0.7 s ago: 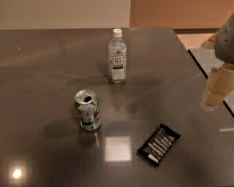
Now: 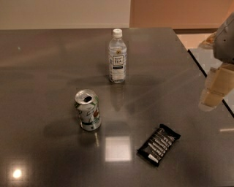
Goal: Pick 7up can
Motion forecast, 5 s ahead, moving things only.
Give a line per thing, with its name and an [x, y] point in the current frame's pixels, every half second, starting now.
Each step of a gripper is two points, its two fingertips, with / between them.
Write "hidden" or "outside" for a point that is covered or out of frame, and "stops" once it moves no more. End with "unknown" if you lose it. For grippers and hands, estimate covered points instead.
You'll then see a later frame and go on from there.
green and silver soda can: [88, 110] [88, 110] [88, 110] [88, 110] [88, 110] [88, 110] [88, 110] [88, 110] [88, 109] [88, 106] [90, 96]
robot gripper: [204, 108]/[200, 45] [189, 114]/[182, 52] [174, 120]/[166, 58] [149, 124]/[144, 66] [128, 127]/[126, 71] [110, 129]/[111, 74] [99, 131]/[100, 76] [90, 128]/[92, 81] [82, 117]/[82, 95] [81, 114]/[82, 92] [84, 103]/[84, 81]

